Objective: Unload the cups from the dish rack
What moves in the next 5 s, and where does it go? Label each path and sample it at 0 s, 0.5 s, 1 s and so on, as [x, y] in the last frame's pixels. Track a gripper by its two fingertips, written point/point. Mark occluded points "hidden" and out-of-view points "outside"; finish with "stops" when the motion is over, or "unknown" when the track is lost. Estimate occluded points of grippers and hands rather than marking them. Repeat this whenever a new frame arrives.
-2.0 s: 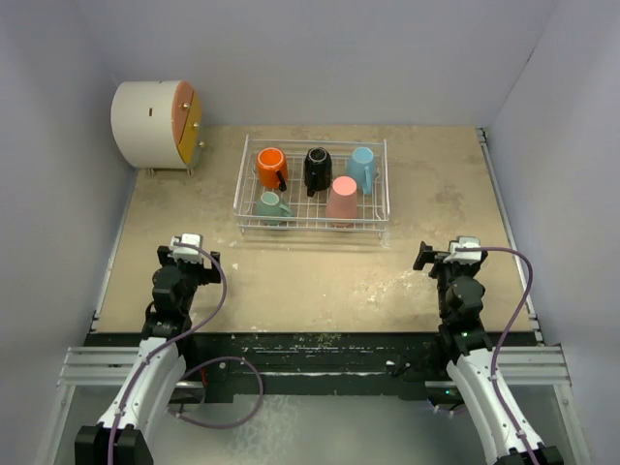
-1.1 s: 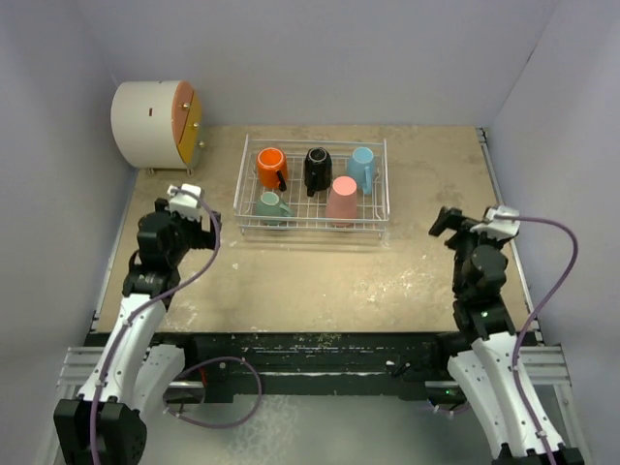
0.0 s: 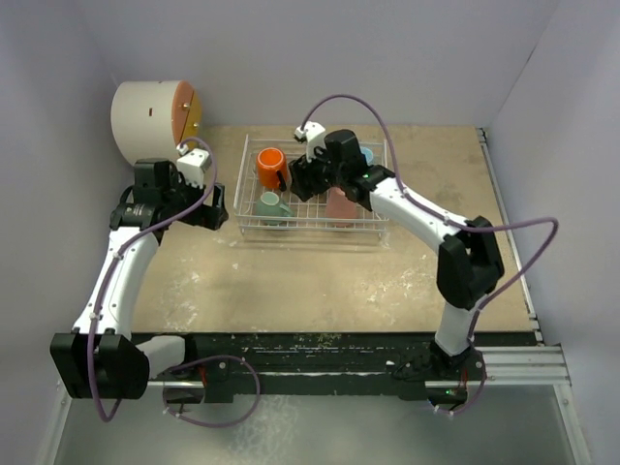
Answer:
green mug: [272, 207] [272, 207] [272, 207] [268, 197] [260, 176] [246, 195] [239, 202] [227, 217] [228, 216] [215, 222] [210, 229]
robot's left gripper: [196, 205]/[227, 216] [201, 205]/[231, 216] [205, 204]/[234, 216] [206, 204]/[235, 216] [209, 197]/[234, 219] [204, 173]/[225, 209] [215, 188]/[229, 224] [220, 196]/[228, 216] [223, 199]/[225, 205] [206, 208]/[208, 212] [198, 228]/[201, 231]
robot's right gripper: [292, 189]/[310, 174] [280, 207]/[292, 193] [283, 210]/[292, 200] [289, 206]/[290, 205] [283, 191]/[284, 190] [266, 206]/[266, 206] [260, 217]/[260, 217] [246, 234]/[247, 234] [256, 218]/[266, 218] [294, 184]/[316, 179] [290, 181]/[313, 175]

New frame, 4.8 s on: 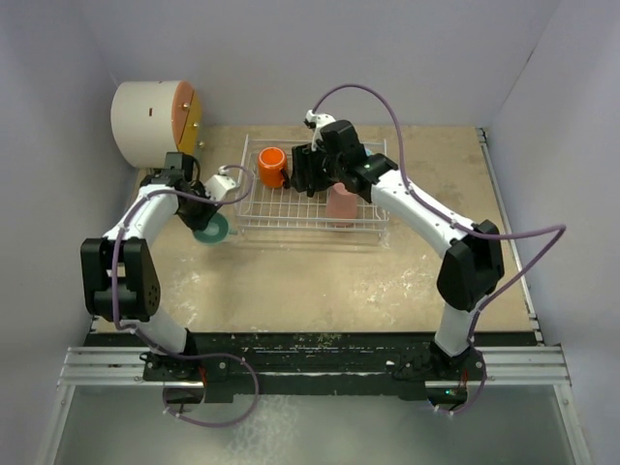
orange mug: [272, 168] [272, 168] [272, 168] [272, 168] [272, 168] [262, 158] [256, 180] [245, 197] [235, 212] [240, 234] [256, 269]
robot's left gripper: [202, 224]/[205, 228] [196, 231]/[199, 234] [191, 220]/[200, 229] [191, 202]/[201, 212] [196, 172]/[217, 200] [206, 181]/[225, 215] [212, 173]/[228, 208] [217, 183]/[229, 213] [224, 191]/[228, 201] [234, 213]/[235, 217] [259, 258]/[258, 261]
robot's right gripper: [292, 183]/[314, 176] [288, 181]/[311, 174] [281, 184]/[302, 174] [282, 183]/[296, 177] [283, 178]/[284, 177] [277, 170]/[278, 170] [272, 193]/[273, 193] [263, 209]/[264, 210] [254, 225]/[254, 226] [274, 214]/[288, 215] [321, 182]/[349, 184]

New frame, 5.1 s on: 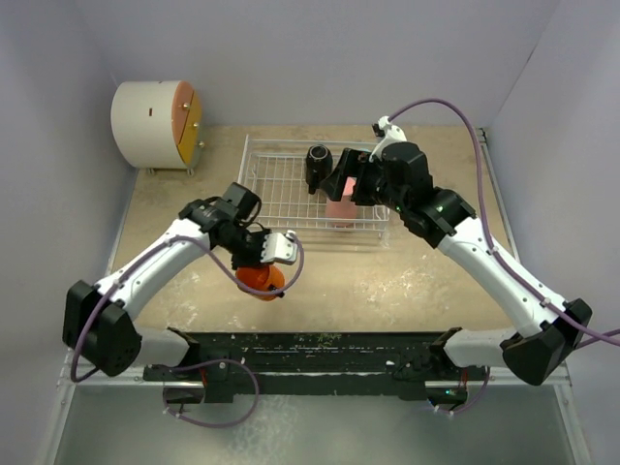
orange mug: [261, 279] [267, 274] [271, 273] stops
black mug with white inside: [318, 170] [318, 170] [318, 170] [318, 170] [318, 170] [318, 170] [318, 170] [316, 168] [303, 155] [286, 167] [269, 186]
robot's left gripper: [263, 265]/[262, 268] [264, 264]/[264, 267] [266, 263]/[267, 266] [264, 255]/[266, 265] [262, 211]/[271, 245] [196, 177]/[223, 202] [205, 176]/[232, 199] [214, 186]/[238, 211] [218, 189]/[238, 219] [237, 176]/[248, 214] [233, 173]/[241, 206]
robot's right gripper: [323, 184]/[353, 185] [323, 182]/[357, 184] [326, 179]/[361, 182] [328, 180]/[363, 182] [315, 171]/[351, 172] [291, 179]/[322, 178] [299, 191]/[324, 188] [313, 184]/[317, 184] [304, 178]/[308, 178] [292, 189]/[295, 189] [273, 209]/[276, 210]

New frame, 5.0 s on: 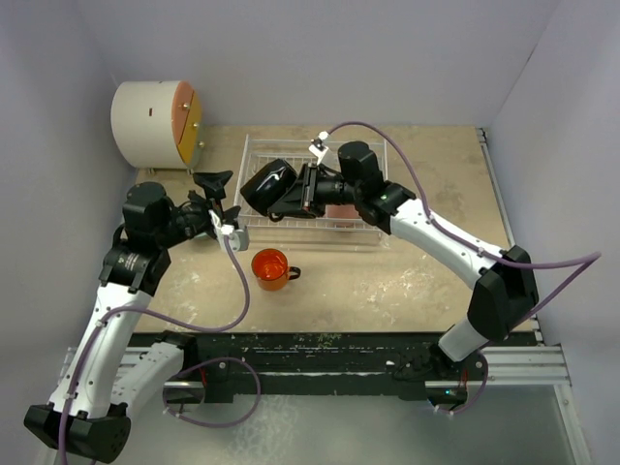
black mug with white inside: [268, 187] [259, 191] [259, 197] [286, 234] [317, 269] [325, 276] stops
robot's left gripper: [233, 173]/[241, 205] [240, 176]/[245, 198] [245, 179]/[246, 182] [280, 204]/[280, 207] [321, 253]/[320, 256] [329, 262]/[328, 265] [322, 269]/[321, 271] [330, 241]/[319, 273] [279, 188]/[284, 224] [270, 195]/[279, 228] [268, 194]/[278, 228]
robot's right gripper: [273, 209]/[275, 210] [260, 213]/[262, 215] [263, 217]/[267, 225] [356, 165]/[373, 174] [386, 172]/[409, 180] [395, 173]/[419, 182] [387, 174]/[411, 183] [381, 169]/[408, 178] [353, 158]/[381, 162] [355, 175]/[377, 175] [356, 182]/[365, 181]

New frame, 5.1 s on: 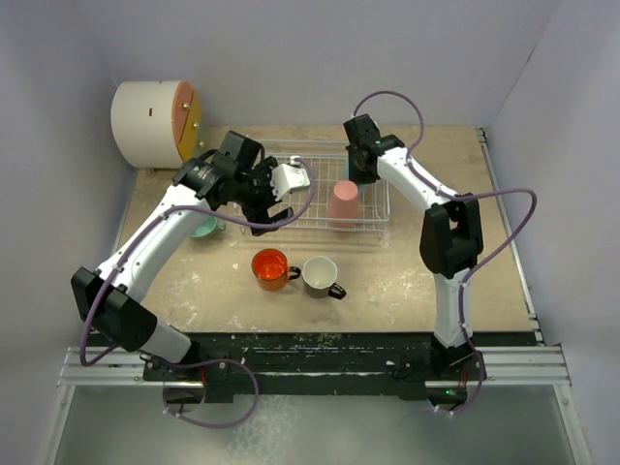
light blue mug: [359, 170] [355, 161] [350, 139] [320, 157] [300, 182] [296, 184] [297, 189] [301, 192] [289, 208] [293, 215] [293, 216]
robot's left gripper: [268, 194]/[277, 228] [265, 193]/[276, 227] [268, 179]/[279, 215] [268, 156]/[275, 195] [276, 156]/[279, 190] [280, 156]/[283, 176] [287, 173]/[287, 176] [294, 171]/[294, 176] [289, 192]/[289, 197] [292, 200]/[292, 204] [290, 203]/[291, 207]
robot's right gripper: [357, 182]/[362, 182] [358, 178]/[361, 178] [355, 149]/[359, 149] [328, 172]/[331, 173] [309, 195]/[311, 197] [304, 199]/[305, 201] [300, 208]/[301, 210] [310, 200]/[323, 201] [343, 203]/[354, 187] [309, 232]/[312, 208] [304, 218]/[308, 203]

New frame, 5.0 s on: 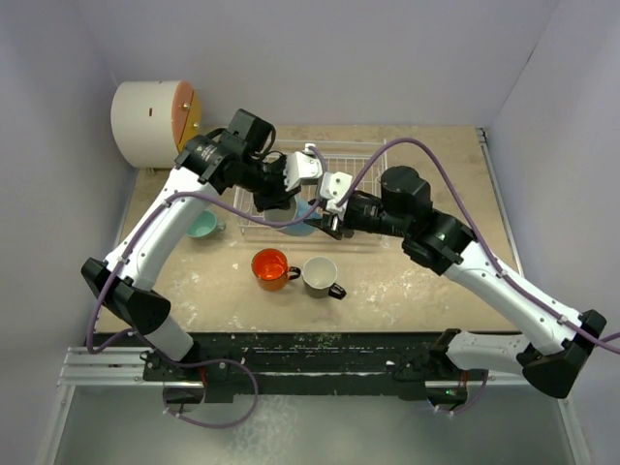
light blue mug: [293, 216] [292, 217] [292, 219] [355, 182] [414, 172] [418, 171] [420, 178] [420, 191] [422, 205] [424, 210] [426, 212]
robot's left gripper: [290, 203]/[291, 207] [293, 204]/[294, 209] [291, 205]/[292, 210] [279, 162]/[290, 200] [265, 158]/[281, 191] [256, 154]/[274, 188] [250, 153]/[270, 186] stops
robot's right gripper: [305, 218]/[308, 202] [306, 233]/[311, 213] [304, 219]/[305, 214] [368, 177]/[371, 175] [421, 162]/[424, 162] [421, 163]/[425, 163] [423, 178]/[426, 179] [422, 187]/[425, 187] [423, 206]/[426, 206] [419, 216]/[432, 218] [423, 209]/[456, 219]

